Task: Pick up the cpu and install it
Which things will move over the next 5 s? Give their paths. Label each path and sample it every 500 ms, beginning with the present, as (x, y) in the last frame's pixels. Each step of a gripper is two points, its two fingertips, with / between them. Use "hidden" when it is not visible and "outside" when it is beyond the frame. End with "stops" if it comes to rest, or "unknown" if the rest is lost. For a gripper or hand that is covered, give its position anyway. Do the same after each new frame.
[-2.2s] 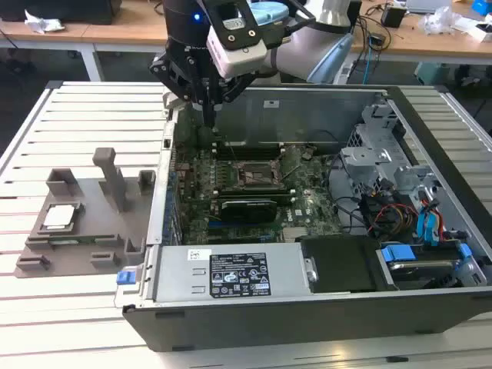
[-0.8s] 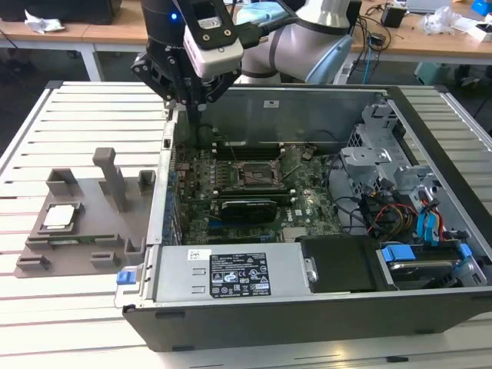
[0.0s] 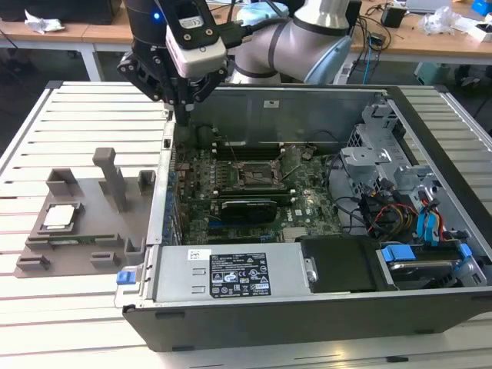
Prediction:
gripper: (184, 124)/(184, 124) (180, 124)/(180, 124) (173, 124)/(172, 124) (164, 124)/(163, 124) (156, 124)/(156, 124) (150, 124)/(150, 124) (145, 124)/(144, 124) (139, 124)/(138, 124) (132, 124)/(132, 124) (125, 124)/(125, 124) (119, 124)/(119, 124)

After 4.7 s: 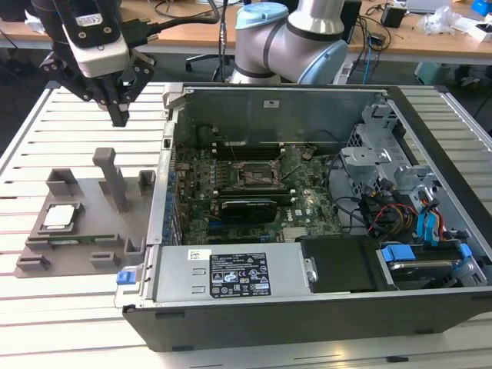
gripper: (123, 124)/(122, 124) (116, 125)/(116, 125) (109, 125)/(108, 125) (100, 125)/(100, 125) (91, 125)/(91, 125) (84, 125)/(84, 125) (77, 125)/(76, 125) (70, 125)/(70, 125) (63, 125)/(63, 125) (53, 125)/(53, 125) (43, 125)/(43, 125)

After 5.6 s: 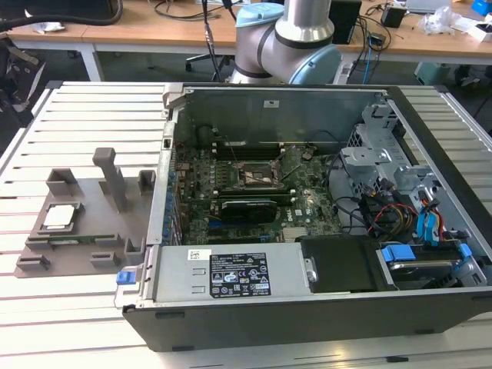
gripper: (26, 125)/(25, 125) (15, 125)/(15, 125) (9, 125)/(8, 125) (9, 125)/(8, 125) (9, 125)/(8, 125) (9, 125)/(7, 125) (20, 125)/outside (31, 122)/outside (31, 123)/outside stops

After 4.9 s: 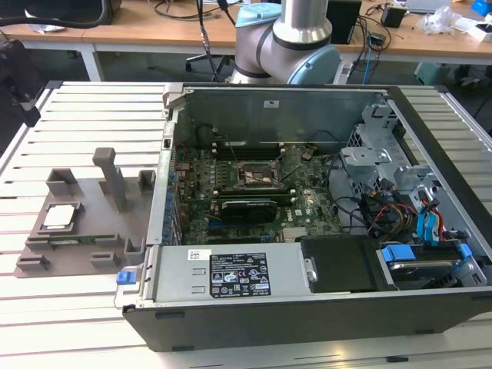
gripper: (33, 125)/outside (34, 127)/outside (34, 128)/outside (35, 129)/outside (36, 130)/outside (36, 131)/outside (37, 132)/outside (38, 134)/outside (38, 134)/outside stops

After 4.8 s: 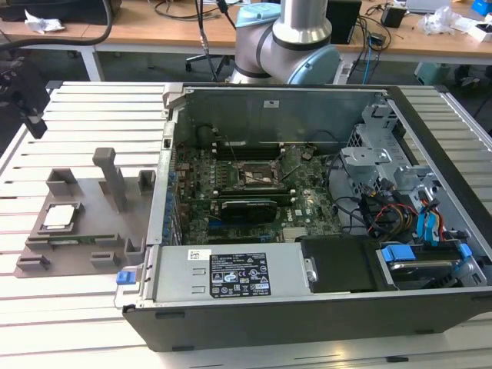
gripper: (40, 136)/outside (40, 138)/outside (42, 140)/outside (43, 142)/outside (43, 143)/outside (44, 144)/outside (45, 146)/outside (45, 147)/outside (47, 148)/outside (48, 151)/outside (49, 152)/outside

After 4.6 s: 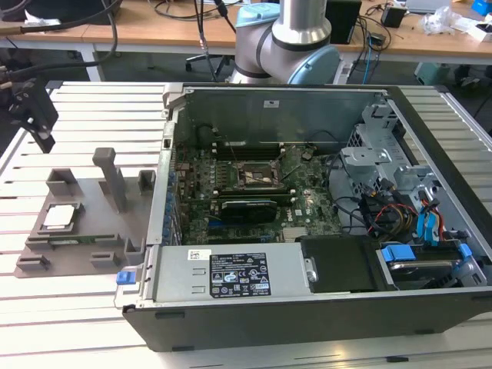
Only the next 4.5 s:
gripper: (48, 151)/outside (49, 153)/outside (50, 154)/outside (51, 155)/outside (51, 156)/(0, 156) (52, 158)/(1, 157) (53, 159)/(2, 158) (54, 160)/(3, 160) stops

